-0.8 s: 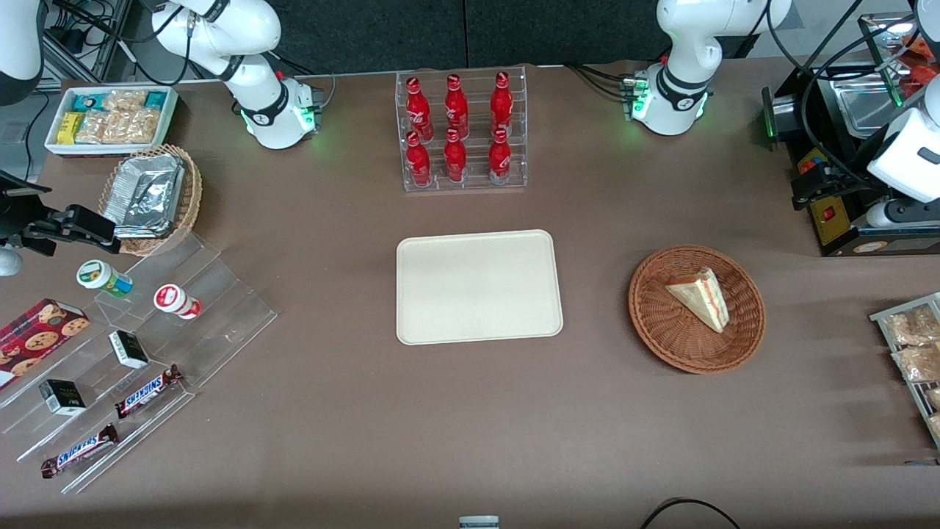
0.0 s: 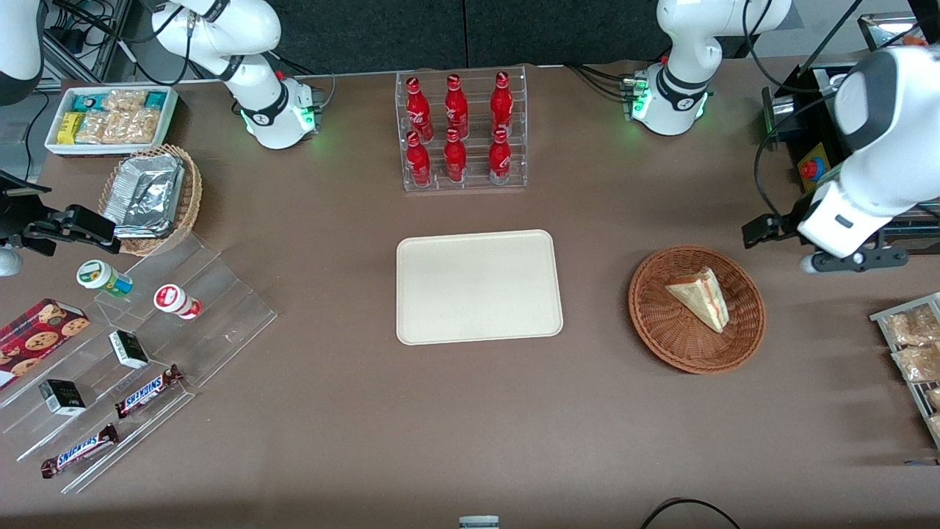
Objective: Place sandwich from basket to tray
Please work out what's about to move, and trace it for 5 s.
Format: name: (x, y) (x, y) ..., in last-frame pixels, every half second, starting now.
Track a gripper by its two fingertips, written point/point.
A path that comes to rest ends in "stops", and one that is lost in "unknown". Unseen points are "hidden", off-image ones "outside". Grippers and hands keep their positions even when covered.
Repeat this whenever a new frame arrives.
triangular sandwich: (702, 297) (702, 297) (702, 297) (702, 297) (702, 298) (701, 301) (667, 303) (587, 303) (524, 302) (501, 295) (483, 291)
gripper: (749, 243)/(799, 239) (727, 277)/(767, 264) (713, 302)/(741, 276) (699, 302)/(725, 276) (693, 294)/(708, 278) (695, 290)/(702, 281) (674, 294)/(679, 290) (576, 282)/(583, 280) (504, 279)/(511, 278) (484, 277)/(490, 277) (480, 277)/(493, 276)

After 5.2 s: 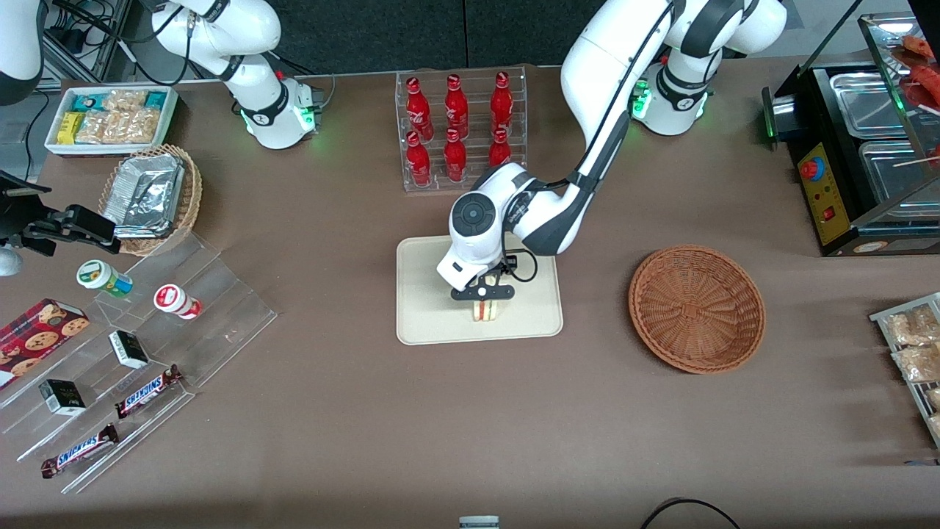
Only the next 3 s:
gripper: (475, 277)/(497, 276) (460, 283)/(499, 281) (496, 297)/(539, 300) (579, 310)/(627, 315) (659, 318)/(710, 319) (710, 302)/(761, 300) (749, 243)/(802, 241)

